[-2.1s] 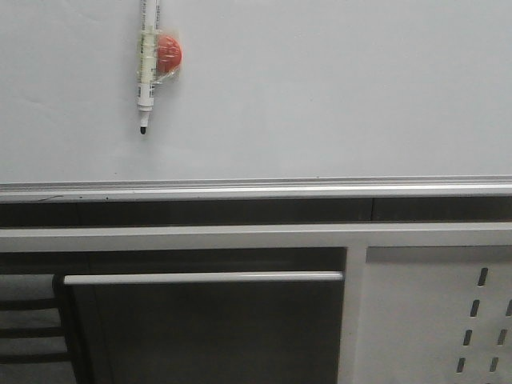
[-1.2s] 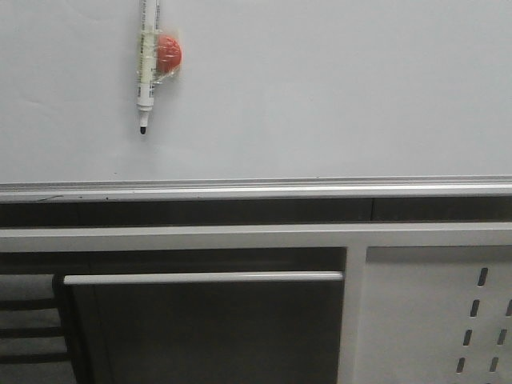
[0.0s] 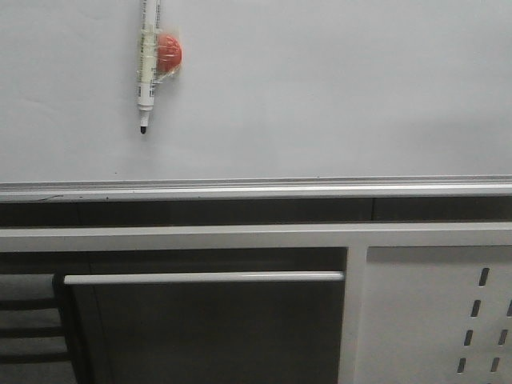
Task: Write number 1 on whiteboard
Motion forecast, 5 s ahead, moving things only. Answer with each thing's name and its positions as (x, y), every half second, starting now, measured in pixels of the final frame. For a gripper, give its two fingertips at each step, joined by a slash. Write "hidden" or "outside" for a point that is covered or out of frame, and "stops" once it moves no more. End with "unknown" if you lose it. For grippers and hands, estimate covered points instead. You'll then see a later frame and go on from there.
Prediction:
white marker with taped red magnet: (154, 53) (154, 53) (154, 53) (154, 53) (154, 53) (154, 53) (154, 53) (162, 54) (188, 88) (214, 122) (231, 150)
robot's left gripper: outside outside outside (49, 28)/(75, 26) (126, 26)/(161, 26) (134, 38)/(165, 42) (136, 37)/(163, 40) (159, 43)/(185, 47) (177, 38)/(187, 39) (236, 142)/(243, 147) (226, 159)/(230, 167)

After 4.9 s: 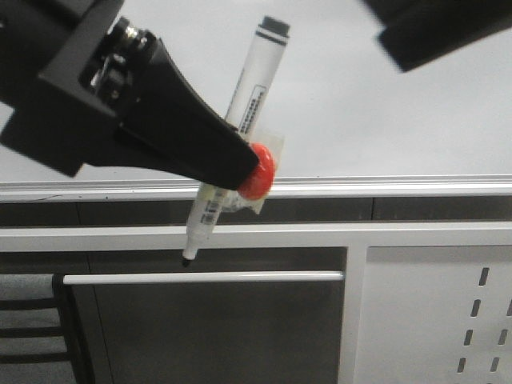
white marker with taped red magnet: (234, 149) (215, 156) (207, 155) (214, 142) (226, 124) (346, 23) (387, 0) (379, 11) (367, 13) (342, 28) (324, 45)
robot's left gripper: (233, 161)/(238, 169) (204, 175)/(207, 184) (204, 171)/(207, 181) (208, 163)/(212, 173) (127, 43)/(156, 56) outside outside outside stops
robot's right gripper: outside/(414, 0) outside (279, 12)/(303, 33) (286, 16)/(294, 23) outside outside outside outside outside outside (387, 64)/(396, 59)

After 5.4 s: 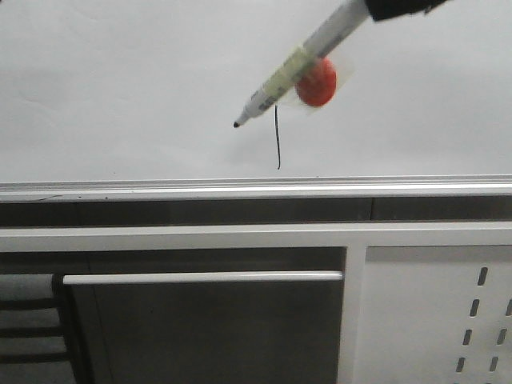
white marker with taped red magnet: (309, 58) (273, 48) (237, 38) (202, 29) (143, 27) (85, 25) (98, 14) (110, 16) (107, 26) stops
robot's left gripper: outside (145, 23)/(160, 12) (196, 39)/(216, 50) (205, 47)/(212, 52) (190, 40)/(197, 43) (70, 22)/(82, 22) (99, 3)/(111, 2) (106, 9)/(126, 9) (92, 18)/(137, 12) outside outside

